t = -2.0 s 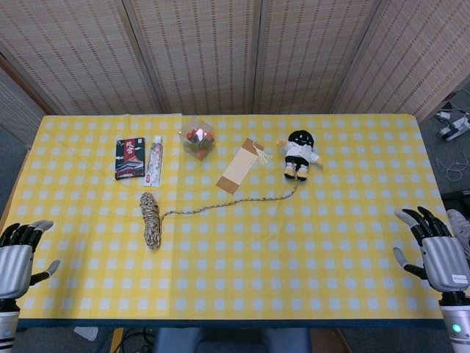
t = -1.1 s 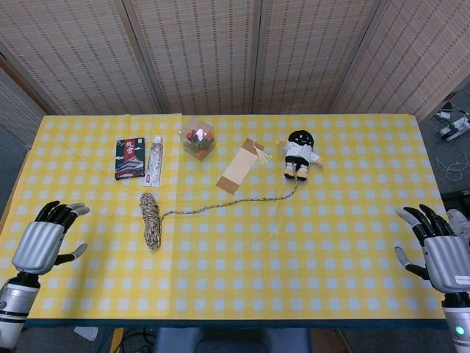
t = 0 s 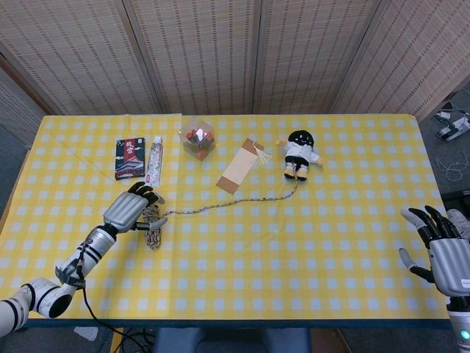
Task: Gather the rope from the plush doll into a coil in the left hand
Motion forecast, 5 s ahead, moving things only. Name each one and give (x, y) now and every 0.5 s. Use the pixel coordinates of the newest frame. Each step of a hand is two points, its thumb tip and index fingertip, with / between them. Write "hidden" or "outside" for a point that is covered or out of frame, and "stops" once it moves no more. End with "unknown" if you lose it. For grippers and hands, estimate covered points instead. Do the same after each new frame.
speckled rope bundle: (158, 216) (159, 216) (169, 211) (170, 210) (170, 210) (170, 210) (170, 210) (170, 209) (169, 207) (169, 204) (168, 201)
left robot hand: (167, 218)/(164, 202) (163, 215)/(157, 201) (145, 219)/(138, 203) (142, 224)/(142, 196) (154, 220)/(145, 199) (157, 224)/(149, 204) (154, 224)/(147, 205) (155, 223)/(148, 205) (154, 222)/(147, 204) (154, 219)/(145, 202) (153, 215)/(145, 201)
right robot hand: (400, 249)/(401, 211) (402, 249)/(403, 210) (402, 249)/(403, 210) (402, 249)/(404, 211) (407, 250)/(408, 213) (410, 251)/(413, 214) (411, 251)/(414, 213) (412, 252)/(416, 214) (413, 252)/(417, 214) (411, 251)/(415, 213) (393, 242)/(392, 207)

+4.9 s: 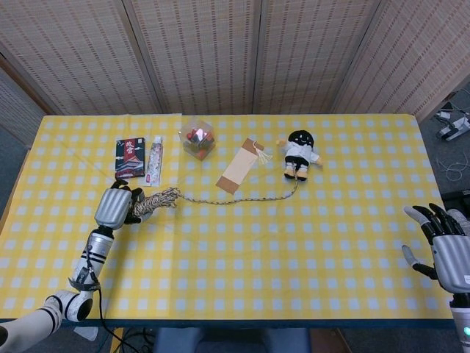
speckled rope bundle: (167, 199) (174, 210) (175, 214) (175, 217) (175, 220) (175, 222) (175, 223) (175, 223) (175, 223) (167, 211) (157, 194)
left robot hand: (151, 213)/(143, 199) (159, 223)/(152, 207) (161, 227)/(153, 211) (159, 230)/(151, 214) (160, 233)/(152, 217) (161, 235)/(153, 219) (160, 236)/(152, 220) (160, 236)/(152, 221) (160, 236)/(152, 221) (155, 225)/(144, 209) (147, 207)/(134, 193)
right robot hand: (403, 246)/(404, 208) (352, 222)/(343, 202) (303, 204)/(294, 190) (287, 202)/(280, 190) (283, 201)/(276, 190) (279, 201)/(272, 189) (277, 201)/(271, 191) stops

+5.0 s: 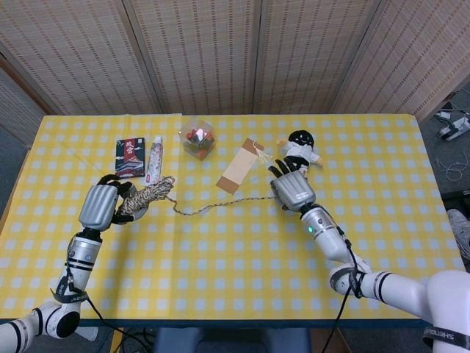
speckled rope bundle: (157, 194) (154, 185) (178, 200) (200, 214) (195, 214) (173, 196) (156, 179) (151, 178) (164, 199) (183, 217) (198, 225)
left robot hand: (147, 207)/(134, 193) (154, 193)/(138, 183) (184, 208)/(171, 195) (201, 225)/(189, 209) (195, 226)/(182, 208) (174, 206)/(158, 190) (156, 188)/(140, 171) (152, 188)/(138, 172) (167, 208)/(155, 191) (185, 227)/(175, 209) (198, 238)/(188, 218)
right robot hand: (278, 198)/(274, 193) (245, 214)/(239, 207) (201, 204)/(195, 194) (208, 184)/(204, 176) (227, 182)/(225, 175) (243, 200)/(240, 193) (245, 221)/(240, 215) (223, 229)/(218, 224) (197, 218)/(191, 211) (189, 203)/(184, 196) (195, 193)/(191, 186)

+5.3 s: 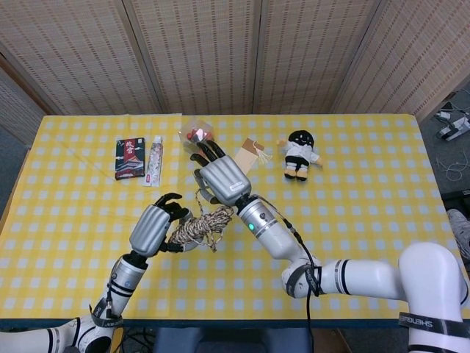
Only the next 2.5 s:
speckled rope bundle: (201, 226) (192, 212) (184, 202) (176, 192) (166, 186) (156, 185)
left robot hand: (201, 239)/(190, 218) (189, 229)/(179, 207) (185, 216)/(173, 196) (178, 204)/(164, 186) (167, 197)/(152, 179) (157, 196)/(142, 179)
right robot hand: (201, 191)/(198, 184) (217, 193)/(212, 187) (224, 205)/(220, 198) (226, 217)/(222, 209) (239, 217)/(229, 205) (296, 215)/(285, 194)

